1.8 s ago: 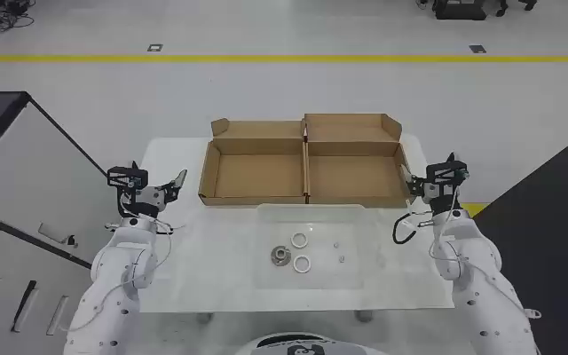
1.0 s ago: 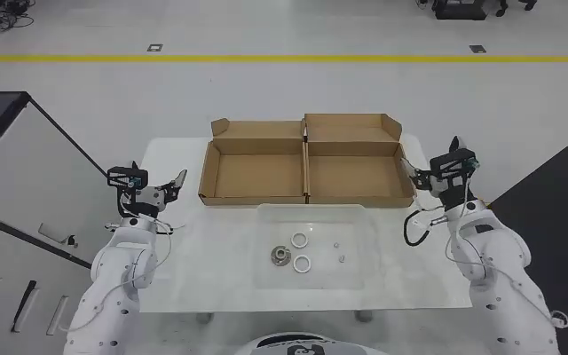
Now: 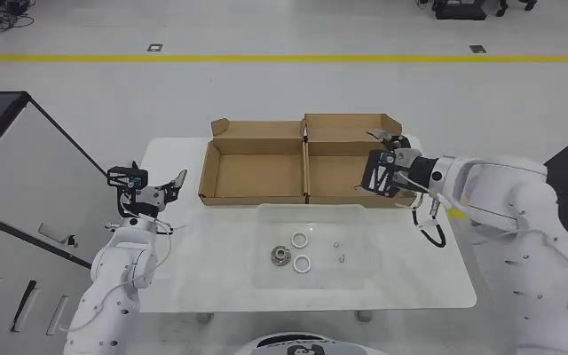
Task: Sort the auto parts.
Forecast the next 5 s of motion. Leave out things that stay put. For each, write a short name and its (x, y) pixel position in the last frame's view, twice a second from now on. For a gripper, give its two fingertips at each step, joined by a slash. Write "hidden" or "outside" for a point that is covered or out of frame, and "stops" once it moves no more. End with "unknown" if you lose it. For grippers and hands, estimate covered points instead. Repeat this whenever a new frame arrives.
robot's right gripper: (355, 190)/(373, 127) (338, 210)/(335, 149) (340, 228)/(324, 169) (342, 253)/(323, 194) (345, 265)/(331, 209) (345, 267)/(338, 214) (347, 268)/(341, 216) (343, 259)/(341, 231) (345, 264)/(343, 241) (345, 266)/(343, 244) (343, 264)/(342, 246)

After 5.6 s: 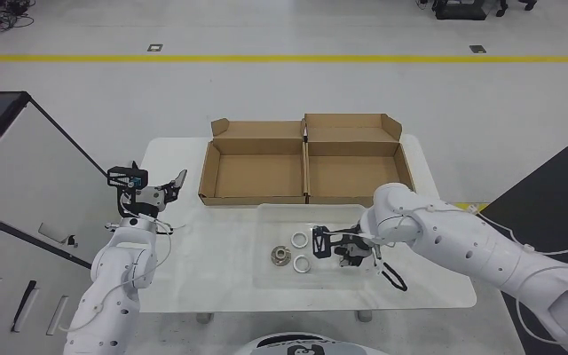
silver hex bolt: (342, 258) (338, 254) (334, 251) (330, 242) (331, 226) (309, 212) (289, 188) (328, 163) (367, 151) (367, 151) (378, 159)
robot's right gripper: (343, 263)/(342, 250) (343, 254)/(342, 254) (333, 242)/(333, 241) (328, 237)/(328, 236) (333, 217)/(333, 217) (311, 203)/(310, 203) (294, 177)/(294, 176) (330, 150)/(330, 149) (368, 134)/(367, 133) stops

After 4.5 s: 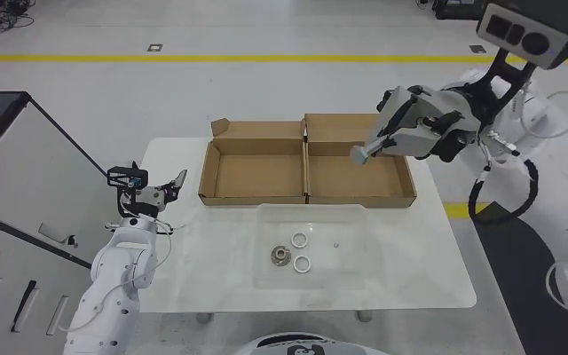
silver hex bolt: (367, 151) (378, 159) (416, 173) (461, 185) (456, 176) (451, 167) (428, 182) (400, 203) (398, 223) (405, 227) (392, 214)
robot's right gripper: (368, 134)/(367, 133) (368, 134)/(367, 133) (401, 167)/(399, 166) (392, 167)/(390, 167) (337, 168)/(336, 167) (433, 152)/(431, 151) (323, 154)/(322, 153) (324, 179)/(323, 178) (387, 204)/(385, 203) stops

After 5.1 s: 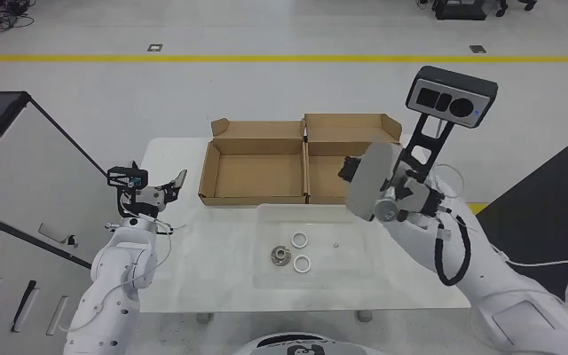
silver hex bolt: (386, 208) (389, 122) (364, 98) (354, 140) (367, 142) (366, 151) (376, 162) (376, 169) (373, 173) (371, 179) (369, 179)
robot's right gripper: (373, 188)/(371, 187) (388, 120)/(387, 119) (369, 94)/(369, 94) (360, 137)/(360, 136) (371, 137)/(371, 137) (369, 146)/(369, 145) (380, 158)/(380, 157) (378, 166)/(378, 166) (376, 170)/(376, 169) (372, 175)/(373, 175) (360, 180)/(377, 163)

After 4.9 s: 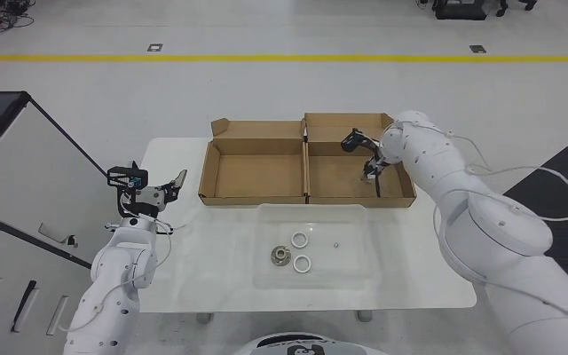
robot's right gripper: (363, 179)/(374, 168) (356, 171)/(382, 143) (349, 158)/(369, 126) (341, 178)/(360, 138) (346, 212)/(362, 162) (344, 236)/(353, 181) (328, 262)/(341, 208) (329, 263)/(342, 224) (338, 257)/(347, 232) (339, 254)/(347, 233) (337, 251)/(345, 232)

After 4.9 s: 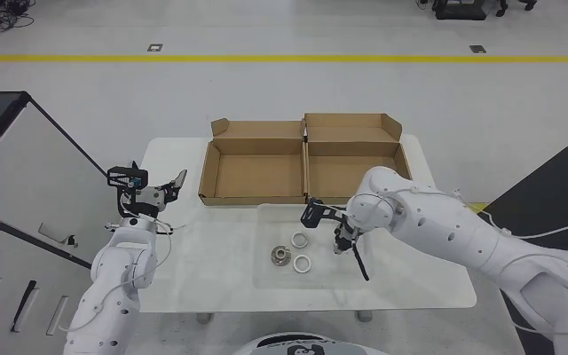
small silver nut: (336, 245) hidden hidden hidden hidden hidden hidden hidden (334, 245) hidden (332, 233)
robot's right gripper: (338, 252)/(346, 233) (337, 249)/(343, 234) (336, 248)/(342, 236) (335, 249)/(341, 237) (336, 247)/(340, 239) (337, 242)/(338, 240) (336, 240)/(336, 239) (333, 246)/(340, 233) (334, 245)/(339, 235) (336, 239)/(336, 238) (332, 230)/(333, 230)

